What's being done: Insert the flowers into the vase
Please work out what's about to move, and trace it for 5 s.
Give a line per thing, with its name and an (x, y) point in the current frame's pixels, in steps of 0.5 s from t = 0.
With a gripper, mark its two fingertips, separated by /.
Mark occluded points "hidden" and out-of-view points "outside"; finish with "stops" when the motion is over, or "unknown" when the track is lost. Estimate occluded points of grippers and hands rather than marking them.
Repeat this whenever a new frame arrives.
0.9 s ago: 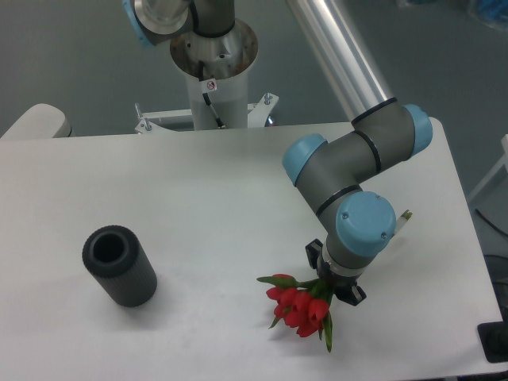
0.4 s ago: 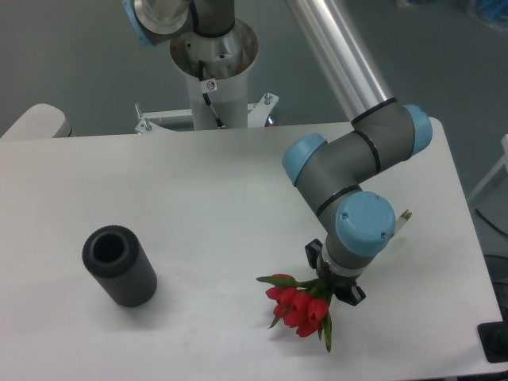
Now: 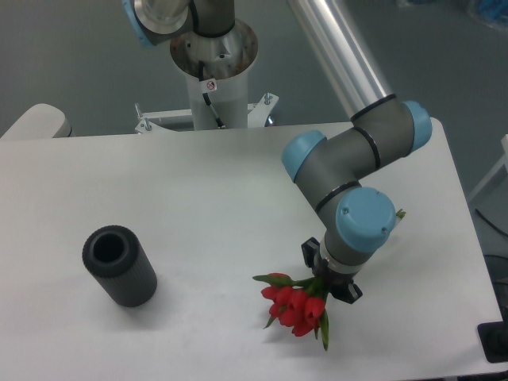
red tulip bouquet: (312, 294) (243, 284) (158, 249) (97, 207) (78, 177) (80, 173) (95, 170) (93, 175) (94, 196) (103, 214) (133, 216)
black ribbed cylindrical vase: (120, 266) (120, 266) (120, 266) (120, 266) (120, 266) (120, 266) (120, 266) (120, 266) (121, 266) (125, 265) (138, 263)
gripper: (323, 284)/(323, 284) (259, 275)/(259, 275) (158, 273)/(158, 273) (94, 228)/(94, 228) (61, 200)/(61, 200) (69, 203)/(69, 203) (88, 197)/(88, 197) (85, 201)/(83, 194) (97, 220)/(90, 202) (112, 242)/(97, 199) (154, 251)/(132, 208)

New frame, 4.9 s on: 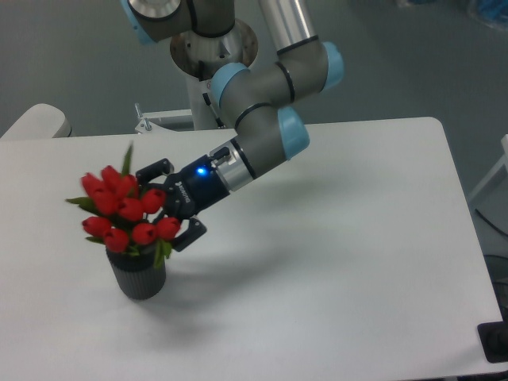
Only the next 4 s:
red tulip bouquet: (129, 217) (147, 214) (139, 221) (131, 228) (123, 234) (117, 231) stops
black ribbed cylindrical vase: (136, 261) (146, 268) (149, 269) (152, 269) stops
gripper: (144, 251)/(124, 207) (165, 249)/(142, 208) (146, 243)/(121, 200) (155, 247)/(126, 207) (161, 255)/(130, 216) (179, 254)/(143, 222) (227, 253)/(192, 223) (308, 255)/(273, 225) (335, 284)/(301, 252)

